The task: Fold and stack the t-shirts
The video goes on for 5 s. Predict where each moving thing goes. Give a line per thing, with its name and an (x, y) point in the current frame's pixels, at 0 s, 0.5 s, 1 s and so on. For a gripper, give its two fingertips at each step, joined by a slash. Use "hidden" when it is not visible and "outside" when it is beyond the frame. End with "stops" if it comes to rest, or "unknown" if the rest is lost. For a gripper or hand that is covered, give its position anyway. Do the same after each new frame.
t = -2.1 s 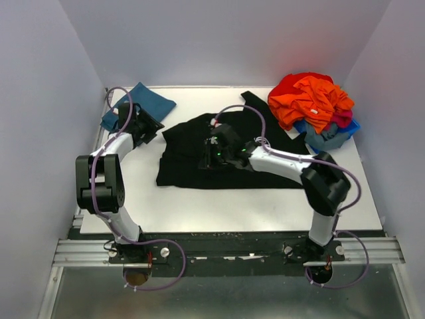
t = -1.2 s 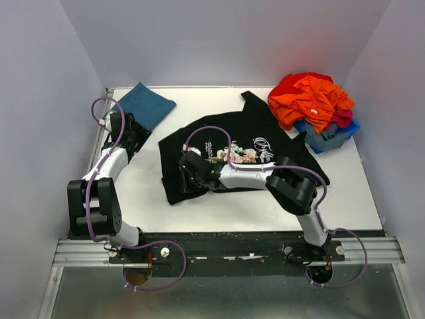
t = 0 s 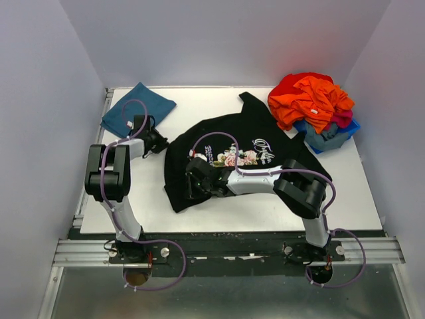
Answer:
robot's left gripper: (169, 143)/(169, 143) (167, 137)/(167, 137) (156, 147)/(164, 141) (161, 148)/(166, 144) (167, 149)/(167, 149) (172, 147)/(172, 147) (191, 161)/(191, 161) (196, 172)/(207, 169) (171, 151)/(181, 146) (181, 159)/(184, 158) (176, 164)/(183, 161)
robot's right gripper: (186, 197)/(187, 196) (186, 197)/(187, 197) (186, 197)/(187, 197) (186, 197)/(187, 197) (186, 197)/(187, 197) (186, 198)/(187, 197) (197, 194)/(204, 194) (212, 175)/(220, 176) (213, 172)/(221, 173) stops

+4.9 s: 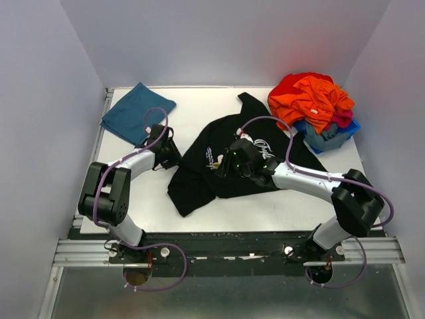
black floral t-shirt: (242, 157) (242, 157) (233, 155) (228, 154) (226, 153) (226, 153) (226, 153) (225, 153) (221, 155) stops
robot's left gripper: (177, 164)/(183, 160) (177, 157)/(177, 157) (159, 133)/(159, 133) (148, 123)/(148, 123) (145, 139)/(157, 132) (160, 178)/(169, 172) (166, 195)/(168, 194) (158, 195)/(160, 193) (132, 188)/(137, 182) (145, 205)/(149, 199) (148, 203)/(152, 198)
robot's right gripper: (216, 172)/(224, 173) (217, 172)/(225, 173) (218, 170)/(226, 171) (228, 182)/(235, 182) (244, 177)/(251, 178) (261, 169)/(264, 170) (265, 168)/(265, 168) (275, 168)/(275, 168) (292, 173)/(297, 178) (306, 183)/(309, 189) (303, 185)/(306, 190)

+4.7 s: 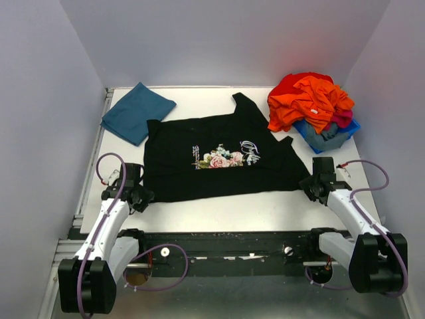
black floral t-shirt: (219, 156) (219, 156) (219, 155) (219, 155) (219, 151) (216, 144) (215, 158) (222, 142) (223, 138) (214, 149) (216, 115)
robot's left gripper: (147, 204)/(151, 199) (149, 203)/(153, 197) (151, 204)/(156, 196) (149, 200)/(152, 193) (147, 189)/(147, 189) (133, 166)/(133, 166) (132, 176)/(132, 176) (121, 137)/(121, 137) (110, 138)/(110, 138) (117, 135)/(117, 135) (85, 126)/(85, 126)
robot's right gripper: (304, 185)/(307, 191) (305, 187)/(305, 187) (307, 178)/(307, 178) (303, 177)/(303, 177) (304, 177)/(304, 177) (307, 139)/(307, 139) (303, 187)/(303, 187) (307, 126)/(307, 126) (299, 128)/(299, 128) (290, 123)/(290, 123) (290, 103)/(290, 103)

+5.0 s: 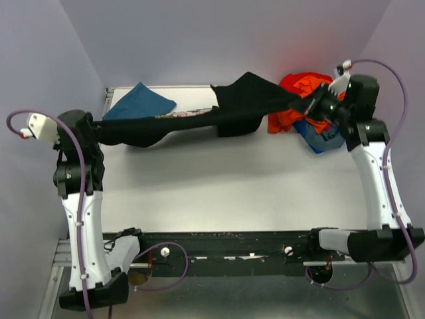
black floral t-shirt: (216, 115) (208, 164) (206, 176) (206, 177) (206, 177) (206, 177) (210, 174) (216, 171) (218, 169) (220, 169) (225, 170)
robot's left gripper: (85, 128)/(85, 128) (122, 186)/(122, 186) (110, 195)/(121, 174) (110, 170)/(126, 154) (115, 160)/(129, 144) (116, 157)/(128, 141) (121, 156)/(131, 140) (121, 145)/(131, 133) (127, 163)/(137, 152) (136, 156)/(136, 156) (142, 168)/(147, 162)
robot's right gripper: (290, 105)/(290, 105) (285, 188)/(285, 188) (285, 176)/(298, 186) (265, 138)/(278, 142) (258, 123)/(270, 126) (256, 131)/(264, 133) (262, 127)/(262, 127) (277, 126)/(277, 126) (277, 126)/(277, 126) (278, 127)/(278, 127) (291, 132)/(291, 132)

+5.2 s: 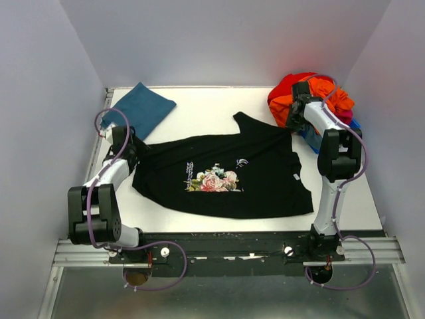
robot's left gripper: (138, 155)/(146, 146) (140, 146)/(148, 139) (142, 142)/(149, 137) (147, 139)/(147, 139) (147, 126)/(147, 126) (139, 121)/(139, 121) (136, 136)/(151, 125) (129, 147)/(146, 134) (140, 165)/(156, 154) (142, 172)/(158, 163) (147, 174)/(147, 174)
robot's right gripper: (291, 132)/(291, 132) (291, 132)/(291, 132) (291, 132)/(291, 132) (290, 131)/(290, 131) (288, 122)/(288, 122) (288, 122)/(288, 122) (282, 127)/(292, 131) (234, 153)/(244, 153) (212, 177)/(214, 177) (207, 193)/(207, 193) (206, 195)/(206, 195)

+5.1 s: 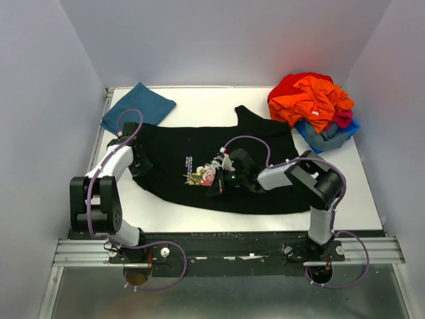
robot's left gripper: (145, 174)/(145, 174) (131, 187)/(136, 183) (122, 200)/(138, 183) (131, 198)/(140, 187) (134, 203)/(134, 203) (113, 194)/(127, 179) (124, 152)/(137, 139) (125, 118)/(136, 108) (132, 129)/(142, 121) (141, 130)/(142, 129) (143, 129)/(143, 129)

